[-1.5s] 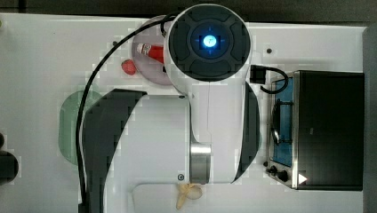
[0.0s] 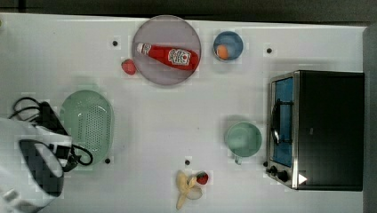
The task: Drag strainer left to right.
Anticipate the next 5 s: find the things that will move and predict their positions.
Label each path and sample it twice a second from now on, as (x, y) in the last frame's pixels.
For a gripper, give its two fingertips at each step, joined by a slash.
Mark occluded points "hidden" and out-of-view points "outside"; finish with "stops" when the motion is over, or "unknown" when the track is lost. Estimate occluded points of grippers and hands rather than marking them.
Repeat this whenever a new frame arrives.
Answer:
green oval strainer: (87, 127) (87, 127) (87, 127) (91, 127) (102, 126) (130, 126) (154, 126) (179, 127) (196, 127) (205, 128) hidden
gripper: (71, 158)/(56, 131) (81, 145)/(78, 118) (98, 147)/(97, 122) (113, 142)/(113, 119) (122, 139)/(123, 115) (148, 139)/(150, 116) (167, 138)/(169, 115) (195, 138)/(197, 115) (211, 140)/(213, 117) (220, 143)/(218, 119) (211, 141)/(198, 116)

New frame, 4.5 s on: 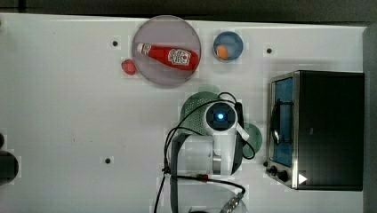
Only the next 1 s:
gripper: (220, 143)/(218, 119) (211, 142)/(199, 117) (209, 151)/(186, 118)

